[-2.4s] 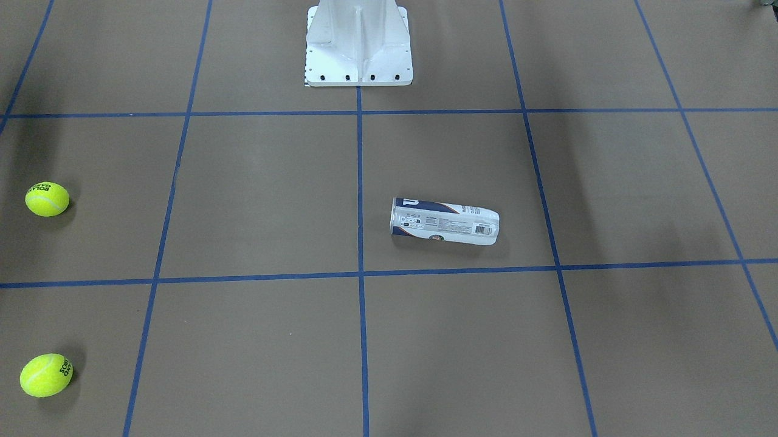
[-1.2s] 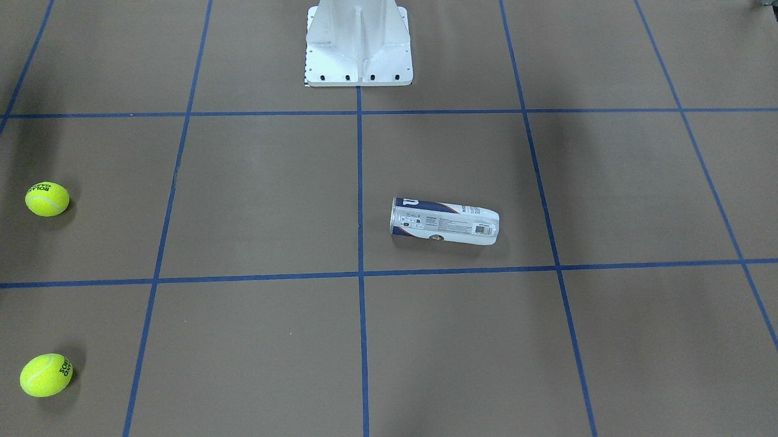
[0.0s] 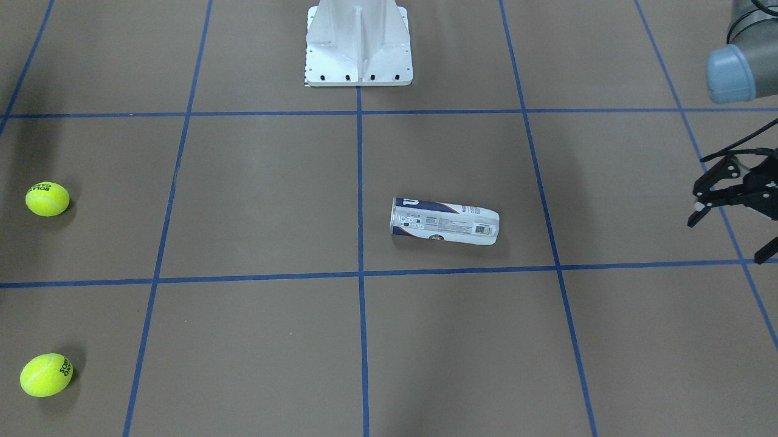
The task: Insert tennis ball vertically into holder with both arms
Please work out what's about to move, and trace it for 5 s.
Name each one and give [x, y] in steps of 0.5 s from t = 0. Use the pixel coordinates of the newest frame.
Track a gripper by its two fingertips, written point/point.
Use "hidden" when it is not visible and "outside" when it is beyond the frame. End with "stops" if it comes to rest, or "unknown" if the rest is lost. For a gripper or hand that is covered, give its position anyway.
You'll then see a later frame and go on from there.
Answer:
robot's left gripper: [754, 259]/[692, 225] [601, 269]/[552, 226] [453, 231]/[432, 186] [408, 209]/[406, 168] [394, 204]/[395, 168] [396, 211]/[396, 175] [396, 221]/[395, 186] [396, 228]/[396, 193] [394, 233]/[394, 198] [394, 235]/[395, 201] [393, 235]/[396, 206]

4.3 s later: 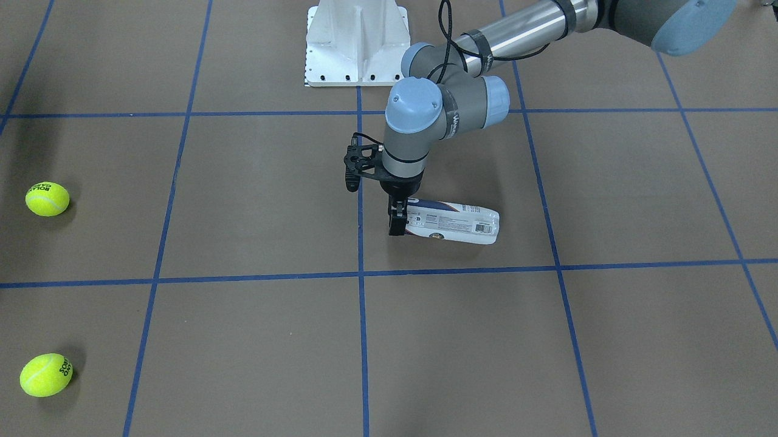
white and navy tennis ball can: [445, 221] [442, 220] [438, 220] [414, 214] [370, 202] [327, 190] [320, 191] [328, 197] [336, 203] stops
robot's left gripper: [394, 234]/[394, 199] [394, 235]/[396, 204] [389, 233]/[392, 204] [363, 217]/[364, 188] [310, 185]/[303, 154] [288, 171]/[273, 135] [333, 212]/[314, 176] [345, 222]/[326, 186] [335, 209]/[317, 173] stops
robot's right gripper: outside outside outside outside outside outside outside outside outside [4, 213]/outside [33, 201]/outside

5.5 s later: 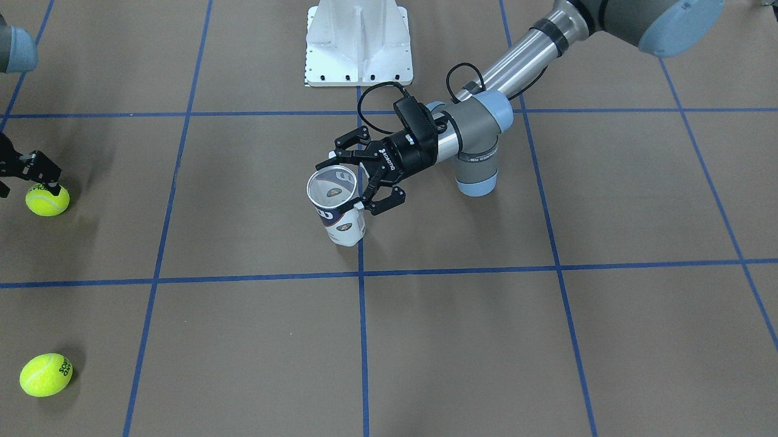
yellow tennis ball: [47, 199] [53, 199] [58, 199] [112, 184] [179, 164] [250, 152] [334, 158] [337, 163] [336, 170] [337, 179] [340, 187]
robot's right gripper: [56, 193]/[9, 195] [65, 198]/[18, 199] [73, 200]/[39, 202] [101, 199]/[67, 203] [171, 162]/[130, 164] [301, 155]/[258, 152] [368, 163]/[325, 157] [363, 167]/[322, 160] [355, 172]/[315, 164] [356, 175]/[315, 168] [365, 173]/[309, 163]

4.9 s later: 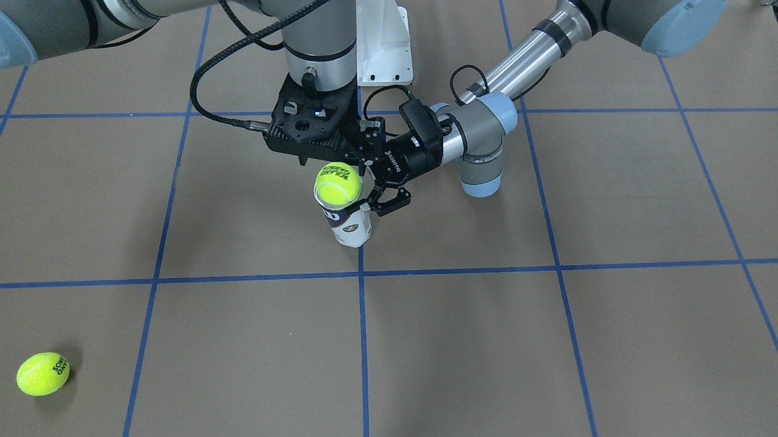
yellow tennis ball: [338, 185] [343, 193] [347, 204] [350, 215] [353, 222] stops
yellow tennis ball: [43, 374] [43, 374] [43, 374] [43, 374] [43, 374] [43, 374] [42, 374] [41, 374] [46, 377] [62, 371] [146, 289]
robot's left gripper: [343, 210]/[324, 175] [346, 213]/[326, 176] [355, 218]/[332, 176] stops
robot's right gripper: [364, 173]/[308, 163] [366, 171]/[310, 162] [359, 171]/[303, 163] [308, 181]/[250, 179] [177, 232]/[114, 243] [92, 317]/[29, 335] [56, 357]/outside [67, 367]/[4, 387] [55, 371]/[8, 385] [88, 369]/[43, 379] [166, 309]/[126, 314]

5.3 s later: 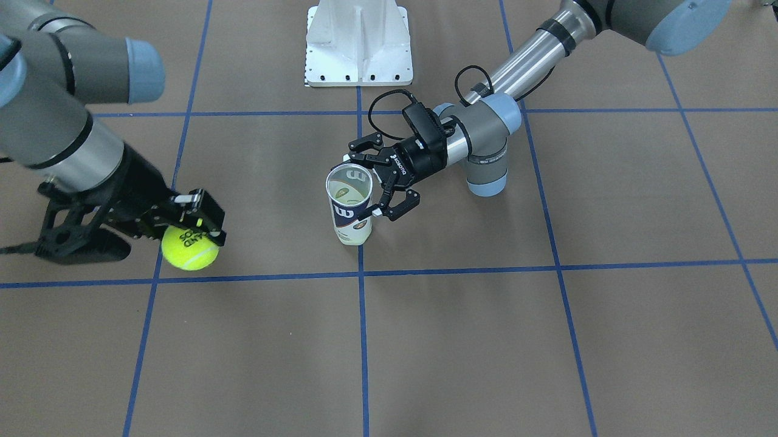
yellow tennis ball: [191, 245] [269, 190] [310, 176] [327, 187] [344, 198] stops
robot's left gripper: [356, 216]/[333, 175] [354, 216]/[331, 175] [351, 213]/[329, 173] [351, 212]/[329, 172] [350, 212]/[328, 171] [347, 206]/[325, 164] [348, 199]/[324, 155] [446, 219]/[410, 178] [585, 226]/[531, 193] [728, 241]/[663, 209] outside/[762, 199]
robot's right gripper: [224, 243]/[185, 246] [327, 172]/[288, 172] [358, 160]/[319, 161] [372, 157]/[318, 158] [368, 159]/[312, 160] [230, 215]/[167, 225] [61, 254]/outside outside outside outside outside

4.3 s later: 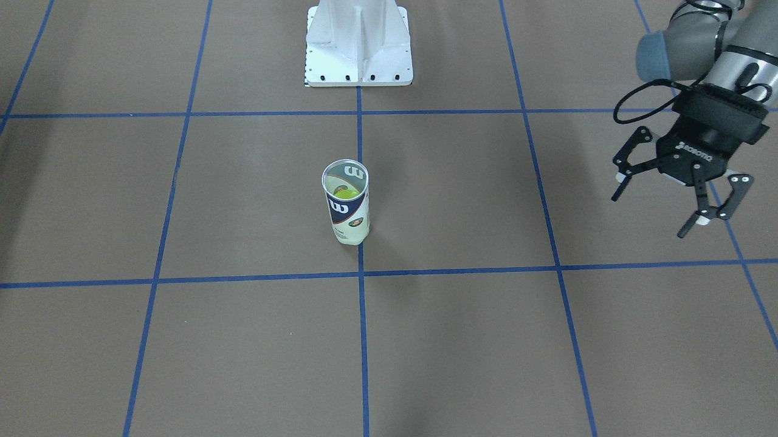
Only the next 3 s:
robot's left gripper: [674, 235]/[614, 203] outside/[726, 210] outside outside outside stops

